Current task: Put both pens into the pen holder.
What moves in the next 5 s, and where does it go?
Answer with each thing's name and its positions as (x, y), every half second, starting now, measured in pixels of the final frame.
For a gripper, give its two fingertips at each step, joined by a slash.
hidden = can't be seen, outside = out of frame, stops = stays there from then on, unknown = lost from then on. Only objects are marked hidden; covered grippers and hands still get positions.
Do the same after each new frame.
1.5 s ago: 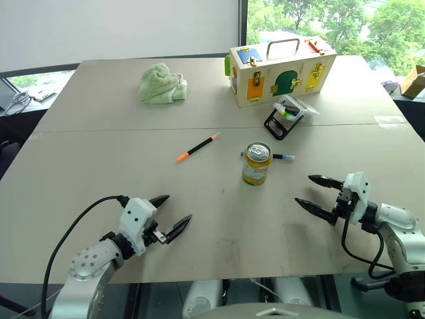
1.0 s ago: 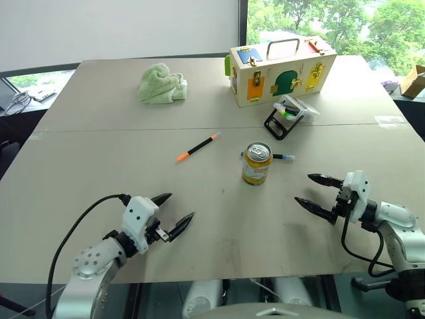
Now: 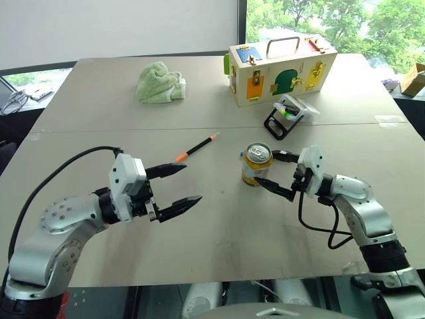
yellow drink can: (256, 163) (267, 160) (277, 156) (348, 153) (368, 153) (371, 155) (374, 157) (374, 157) (371, 158) stops
orange and black pen: (198, 147) (198, 147) (198, 147) (190, 148) (190, 148) (192, 147) (193, 147) (197, 148) (201, 142) (238, 108) (245, 110)
left gripper: (187, 165)/(203, 197) (193, 158)/(209, 190) (199, 150)/(215, 183) (236, 147)/(250, 180) (227, 145)/(242, 174) (197, 140)/(216, 163) (167, 142)/(191, 158) (190, 153)/(193, 156) (194, 150)/(196, 153) (224, 129)/(227, 131) (225, 131)/(231, 136)
right gripper: (268, 152)/(254, 177) (271, 146)/(255, 167) (274, 139)/(256, 157) (348, 135)/(327, 142) (347, 138)/(327, 148) (317, 143)/(300, 162) (291, 149)/(278, 175) (287, 150)/(275, 175) (288, 143)/(274, 165) (255, 98)/(245, 102) (234, 98)/(230, 101)

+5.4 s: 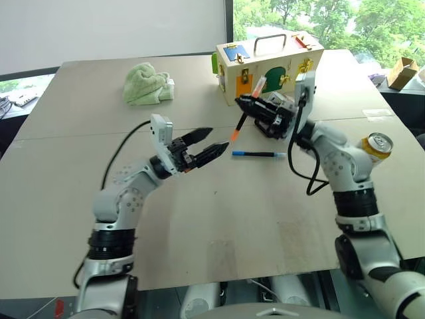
orange and black pen: (248, 108) (269, 96) (278, 99) (282, 103) (286, 104) (289, 105) (290, 105) (288, 105) (286, 104) stops
blue and black pen: (260, 154) (260, 154) (260, 154) (260, 154) (262, 154) (265, 154) (267, 156) (267, 146) (267, 130) (270, 115) (279, 80)
left gripper: (213, 128)/(230, 142) (214, 123)/(231, 149) (216, 122)/(232, 151) (216, 122)/(233, 152) (219, 127)/(232, 154) (241, 140)/(248, 164) (256, 153)/(259, 160) (257, 148)/(259, 152) (256, 140)/(258, 143) (255, 134)/(262, 141) (234, 113)/(245, 124)
right gripper: (239, 96)/(234, 100) (253, 83)/(249, 92) (262, 86)/(258, 95) (269, 65)/(256, 88) (280, 123)/(268, 145) (303, 155)/(288, 173) (320, 173)/(303, 189) (313, 158)/(296, 174) (274, 122)/(266, 127) (264, 99)/(260, 102) (265, 62)/(258, 70)

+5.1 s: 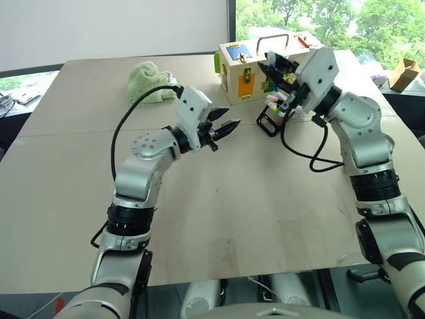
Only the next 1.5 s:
blue and black pen: (282, 72) (274, 95) (282, 106) (283, 107)
left gripper: (229, 108)/(241, 120) (228, 109)/(240, 120) (222, 110)/(236, 122) (179, 159)/(201, 178)
right gripper: (265, 53)/(258, 62) (256, 78)/(252, 87) (268, 60)/(248, 90) (286, 159)/(273, 180)

